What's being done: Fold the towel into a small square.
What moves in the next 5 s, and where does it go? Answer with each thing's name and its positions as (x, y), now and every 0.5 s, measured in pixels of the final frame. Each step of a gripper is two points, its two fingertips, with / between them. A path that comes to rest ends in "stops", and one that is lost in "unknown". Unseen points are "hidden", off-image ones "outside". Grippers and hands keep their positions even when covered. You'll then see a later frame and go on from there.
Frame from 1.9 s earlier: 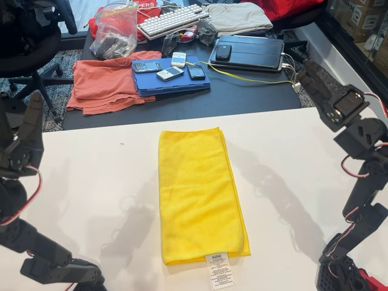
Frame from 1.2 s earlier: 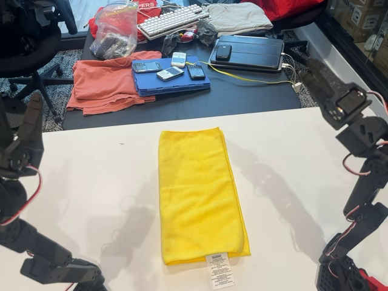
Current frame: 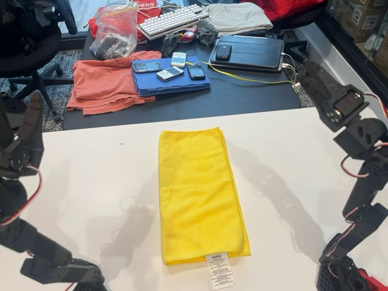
left gripper: (36, 93)/(0, 97) (36, 93)/(0, 97) (36, 93)/(0, 97) (36, 93)/(0, 97) (80, 97)/(56, 111) (129, 117)/(118, 145) (155, 152)/(136, 181) (151, 186)/(136, 198) (136, 185)/(125, 195) (120, 176)/(112, 187) (111, 173)/(102, 185)
right gripper: (307, 62)/(298, 75) (307, 59)/(300, 74) (306, 60)/(299, 73) (312, 57)/(304, 71) (291, 83)/(293, 98) (269, 115)/(282, 131) (273, 153)/(290, 165) (273, 190)/(293, 195) (255, 219)/(274, 219) (232, 246)/(249, 243) (233, 251)/(249, 247)

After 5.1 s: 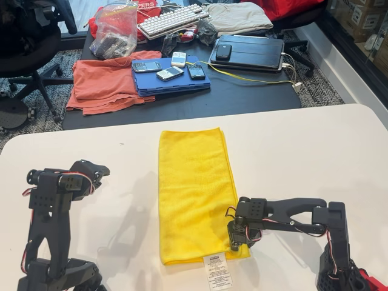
yellow towel: (198, 196) (196, 198) (195, 197) (196, 197) (197, 197) (198, 196) (198, 197) (201, 207) (208, 228) (210, 224) (215, 209)
left gripper: (109, 173)/(101, 184) (107, 172)/(99, 184) (107, 172)/(99, 184) (120, 181)/(112, 192) (133, 190)/(125, 200) (142, 192)/(134, 203) (142, 183)/(135, 196) (112, 162)/(110, 176) (101, 150)/(100, 164) (101, 150)/(101, 164) (106, 154)/(105, 168)
right gripper: (234, 251)/(249, 247) (227, 253)/(246, 250) (226, 249)/(238, 248) (229, 248)/(239, 247) (232, 247)/(240, 247) (234, 246)/(240, 246) (234, 246)/(240, 246) (227, 243)/(232, 244) (226, 268)/(231, 269) (225, 230)/(230, 232) (240, 184)/(244, 187)

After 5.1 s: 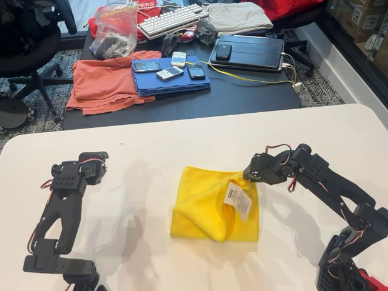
yellow towel: (216, 206) (217, 206) (217, 205) (218, 204) (219, 202) (223, 198) stops
left gripper: (107, 155)/(106, 169) (111, 147)/(109, 161) (114, 141)/(113, 155) (118, 142)/(116, 156) (120, 143)/(118, 156) (132, 144)/(129, 157) (127, 136)/(125, 150) (116, 126)/(115, 140) (110, 122)/(110, 136) (110, 126)/(109, 140) (110, 127)/(109, 141)
right gripper: (244, 176)/(248, 179) (245, 175)/(249, 179) (245, 175)/(250, 179) (244, 175)/(249, 179) (243, 173)/(251, 179) (247, 140)/(262, 150) (245, 159)/(258, 168) (240, 192)/(251, 198) (236, 213)/(246, 217) (231, 215)/(244, 217) (234, 207)/(241, 209)

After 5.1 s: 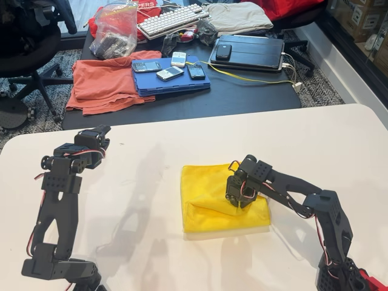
left gripper: (110, 127)/(109, 141) (104, 123)/(104, 138) (93, 116)/(94, 130) (90, 117)/(91, 131) (89, 119)/(90, 133) (82, 120)/(83, 134) (78, 120)/(80, 134) (75, 121)/(77, 135) (98, 119)/(99, 131) (132, 127)/(131, 136) (174, 147)/(170, 156)
right gripper: (235, 205)/(241, 207) (217, 180)/(223, 182) (198, 161)/(206, 164) (194, 140)/(211, 148) (194, 146)/(211, 157) (194, 152)/(210, 165) (194, 152)/(210, 163) (193, 153)/(209, 160) (224, 146)/(232, 152) (256, 135)/(258, 141) (280, 121)/(282, 127)

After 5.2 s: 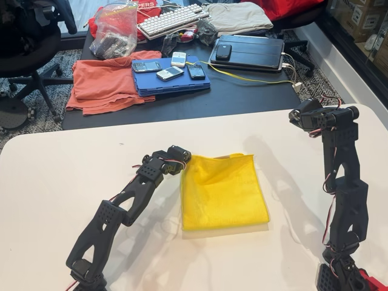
left gripper: (190, 156)/(186, 164) (190, 163)/(186, 170) (184, 147)/(181, 154) (152, 107)/(142, 125) (95, 73)/(87, 83) (41, 58)/(30, 63) (9, 57)/(4, 62) (26, 47)/(14, 50) (81, 71)/(65, 73) (139, 100)/(125, 104) (125, 81)/(109, 86)
right gripper: (290, 115)/(291, 122) (290, 115)/(292, 122) (292, 114)/(293, 121) (274, 104)/(280, 119) (269, 79)/(270, 95) (319, 45)/(311, 57) (356, 34)/(342, 39) (370, 33)/(356, 37) stops

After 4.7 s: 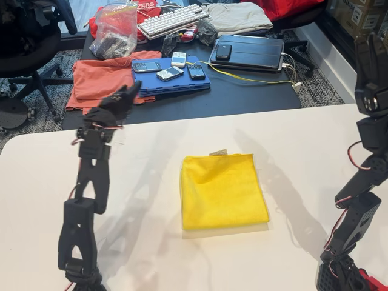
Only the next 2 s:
left gripper: (140, 81)/(126, 85) (115, 81)/(98, 86) (110, 94)/(92, 100) (107, 85)/(89, 90) (107, 77)/(90, 82)

